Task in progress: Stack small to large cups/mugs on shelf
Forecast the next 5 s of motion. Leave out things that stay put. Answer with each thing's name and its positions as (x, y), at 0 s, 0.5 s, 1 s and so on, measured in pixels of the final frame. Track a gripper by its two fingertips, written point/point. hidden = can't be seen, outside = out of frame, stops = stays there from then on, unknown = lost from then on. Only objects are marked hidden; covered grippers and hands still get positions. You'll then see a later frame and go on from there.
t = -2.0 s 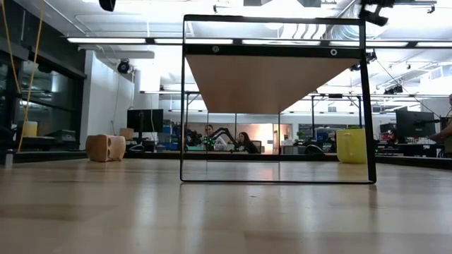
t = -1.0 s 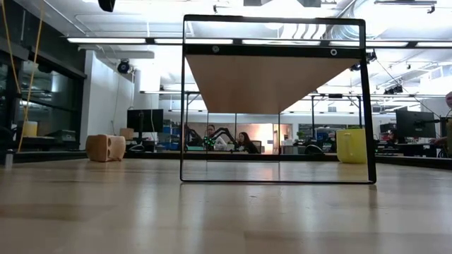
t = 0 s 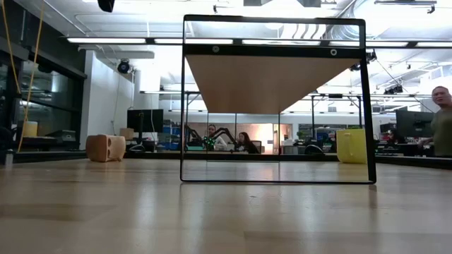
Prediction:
red cup: hidden hidden hidden hidden (273, 1) (276, 25) (279, 45) (282, 49) (285, 53) hidden hidden
robot's right gripper: outside outside outside outside outside (293, 36)/(293, 36) (285, 53)/(285, 53) (290, 58)/(290, 58) (297, 65)/(297, 65) (295, 70)/(295, 70) (294, 70)/(294, 70)

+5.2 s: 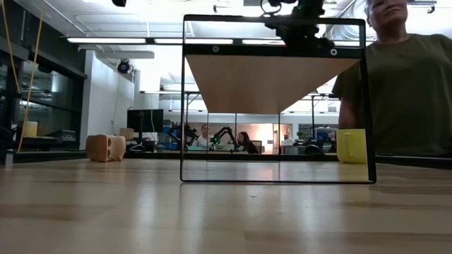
robot's right gripper: (292, 70)/(292, 70) (288, 69)/(288, 69) (286, 68)/(286, 68) (283, 68)/(287, 70) (278, 67)/(284, 69) (275, 60)/(281, 63) (295, 25)/(298, 29) outside outside stops

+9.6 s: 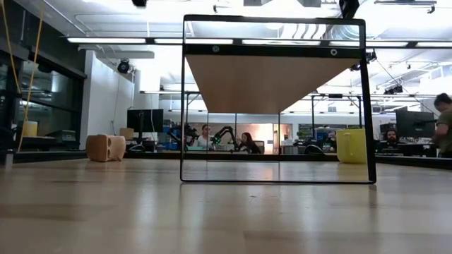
robot's left gripper: outside outside outside (205, 46)/(205, 46) (216, 68)/(216, 68) (215, 70)/(219, 68) (217, 65)/(228, 60) (221, 5)/outside outside outside outside

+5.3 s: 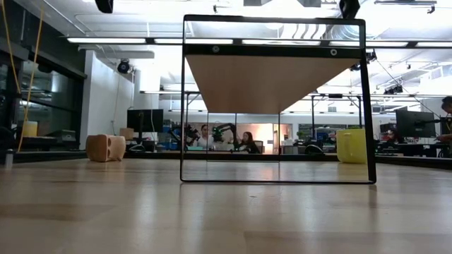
yellow mug: (353, 146) (353, 146) (353, 146) (353, 146) (353, 146) (349, 141) (341, 97) (331, 44) (326, 1) (322, 0) (311, 2)
robot's right gripper: outside outside (341, 52)/(348, 55) (361, 106)/(382, 111) (361, 132)/(374, 138) (362, 143)/(367, 145) (357, 96)/(357, 96) (369, 51)/(369, 51) outside outside (314, 2)/(314, 2)

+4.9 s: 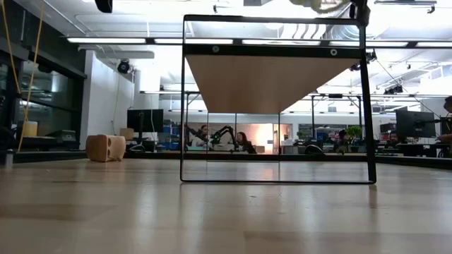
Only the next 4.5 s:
yellow mug: (316, 0) (301, 19) (294, 41) (290, 50) (286, 52) stops
robot's right gripper: outside (308, 26)/(308, 26) (299, 58)/(299, 58) (299, 63)/(299, 63) (291, 61)/(296, 63) (288, 53)/(294, 56) (336, 33)/(340, 38) outside outside outside

